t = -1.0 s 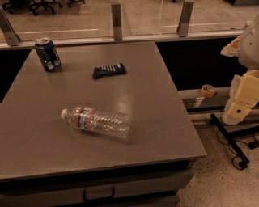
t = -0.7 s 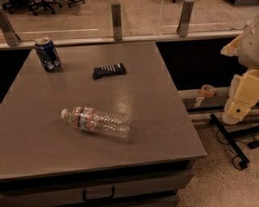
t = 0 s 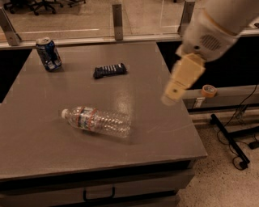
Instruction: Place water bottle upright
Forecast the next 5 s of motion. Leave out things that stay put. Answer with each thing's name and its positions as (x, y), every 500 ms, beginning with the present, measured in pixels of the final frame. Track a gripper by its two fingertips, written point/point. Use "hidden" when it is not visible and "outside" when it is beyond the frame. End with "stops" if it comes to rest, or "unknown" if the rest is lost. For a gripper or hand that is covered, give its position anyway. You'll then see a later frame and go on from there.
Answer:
clear plastic water bottle: (97, 122) (97, 122) (97, 122) (97, 122) (97, 122) (97, 122) (97, 122) (98, 119) (99, 116) (97, 102) (97, 81)
robot gripper with yellow fingers: (167, 101)/(178, 53) (116, 96)/(141, 58) (93, 99)/(127, 65) (84, 106)/(123, 73) (77, 115)/(117, 82) (71, 126)/(107, 88) (73, 135)/(99, 98) (78, 132)/(93, 104) (82, 128)/(90, 107) (76, 111)/(85, 90) (72, 84)/(83, 65)

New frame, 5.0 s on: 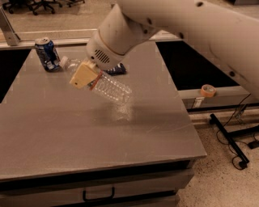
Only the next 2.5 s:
clear plastic water bottle: (97, 81) (94, 77) (97, 76) (100, 79) (103, 83) (104, 85)
robot gripper with yellow fingers: (72, 84)/(83, 65) (72, 75)/(82, 58) (78, 73)/(86, 56) (83, 79)/(90, 60) (87, 85)/(94, 65) (91, 89)/(96, 68)

